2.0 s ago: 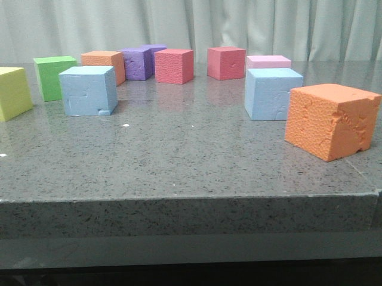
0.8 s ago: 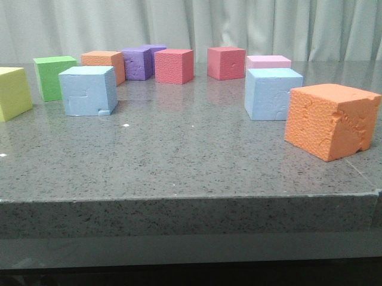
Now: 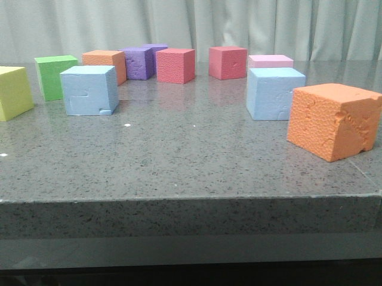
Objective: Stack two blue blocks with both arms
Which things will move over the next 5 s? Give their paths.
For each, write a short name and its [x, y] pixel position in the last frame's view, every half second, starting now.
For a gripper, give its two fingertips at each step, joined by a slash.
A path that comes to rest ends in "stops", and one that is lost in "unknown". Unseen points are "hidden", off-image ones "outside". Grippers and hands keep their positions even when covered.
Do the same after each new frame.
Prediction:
light blue foam block: [273, 94] [273, 94] [273, 94] [273, 94] [273, 94] [264, 91] [238, 84] [172, 108] stops
robot's right gripper: outside outside outside outside [257, 7]/[303, 19] [243, 59]/[287, 69] [231, 55]/[266, 61] [138, 76]/[177, 80] [139, 7]/[190, 19] outside outside

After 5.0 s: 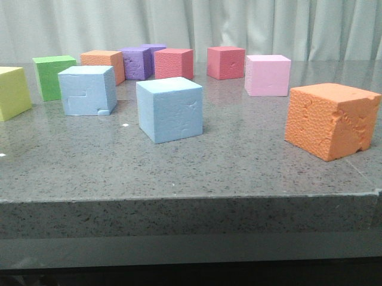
light blue foam block: [88, 91] [88, 91] [89, 90] [90, 89] [94, 51] [125, 36] [151, 40] [163, 53] [165, 59] stops
robot's left gripper: outside outside [77, 37]/[120, 33] [85, 47]/[117, 45] outside outside outside [155, 1]/outside outside outside outside

